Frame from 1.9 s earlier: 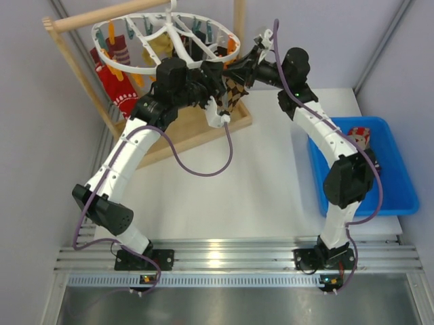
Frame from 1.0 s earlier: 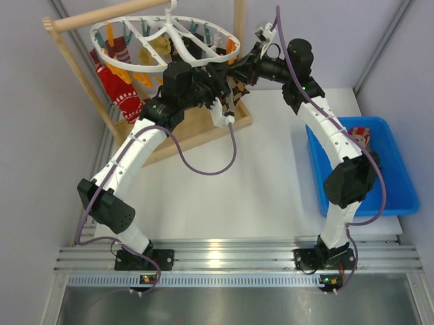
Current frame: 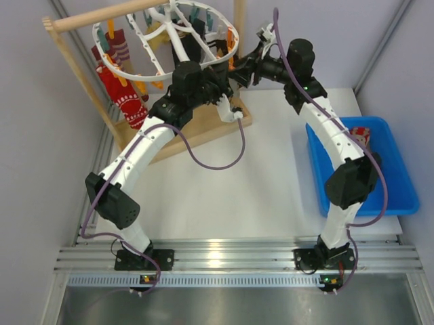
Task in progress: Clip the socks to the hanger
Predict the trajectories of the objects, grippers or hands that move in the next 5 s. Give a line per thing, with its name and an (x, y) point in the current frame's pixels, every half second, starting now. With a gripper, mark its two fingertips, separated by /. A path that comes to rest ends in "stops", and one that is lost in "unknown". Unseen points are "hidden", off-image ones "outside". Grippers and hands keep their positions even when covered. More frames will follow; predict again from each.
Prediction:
grey sock: hidden (341, 145) (341, 145) (341, 145) (341, 145) (340, 145) (350, 143) (371, 141) (341, 146) (328, 148) (327, 148)
robot's right gripper: (226, 74)/(232, 65) (246, 67)/(251, 59) (250, 74)/(258, 63) (343, 113)/(358, 108) (345, 147)/(354, 149) (336, 147)/(343, 150) (340, 147)/(341, 147) (386, 131)/(387, 131) (335, 147)/(336, 147) (326, 146)/(336, 146) (321, 155)/(333, 157)

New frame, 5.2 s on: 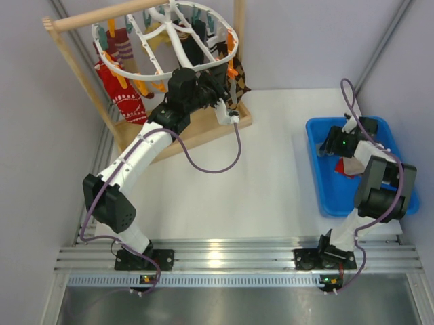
grey sock: (327, 148) (327, 148) (326, 147) (311, 137) (256, 110) (236, 96) (232, 93) (230, 91) stops
robot's left gripper: (225, 67)/(224, 68) (225, 67)/(224, 68) (225, 67)/(224, 68) (225, 67)/(224, 68) (224, 68)/(224, 69) (223, 70)/(222, 72) (222, 73)/(221, 74) (223, 74)/(222, 75) (223, 74)/(222, 76) stops
robot's right gripper: (321, 149)/(334, 152) (318, 151)/(337, 154) (323, 152)/(330, 153) (329, 129)/(329, 129) (261, 101)/(262, 101) (240, 104)/(241, 104) (237, 98)/(237, 98) (234, 96)/(234, 96) (233, 94)/(234, 94) stops

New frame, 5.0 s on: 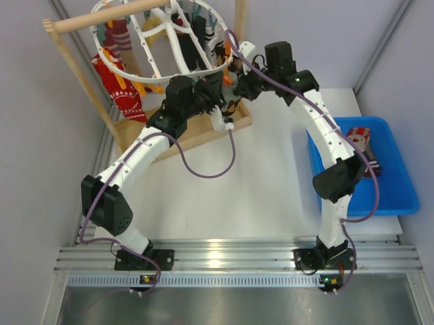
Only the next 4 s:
white round clip hanger: (161, 39) (161, 42) (162, 41) (162, 41) (163, 41) (168, 44) stops
grey sock: hidden hidden (235, 99) (231, 99) hidden (227, 85) (234, 83) (231, 80) (236, 81)
grey sock: (230, 89) (231, 89) (235, 83) (233, 85) (235, 81) (233, 76) (239, 71) (225, 78) (224, 78)
robot's left gripper: (224, 77)/(223, 79) (227, 80)/(226, 82) (225, 80)/(224, 81) (225, 79)/(224, 81) (233, 91)/(228, 98) (233, 108)/(221, 123) (216, 106)/(206, 122) (192, 109)/(208, 135) (192, 122)/(212, 137)
robot's right gripper: (234, 92)/(234, 92) (233, 92)/(234, 91) (233, 89)/(234, 88) (231, 90)/(231, 89) (232, 92)/(233, 91) (236, 82)/(237, 81) (245, 76)/(253, 69) (256, 94)/(270, 77) (256, 112)/(271, 95)

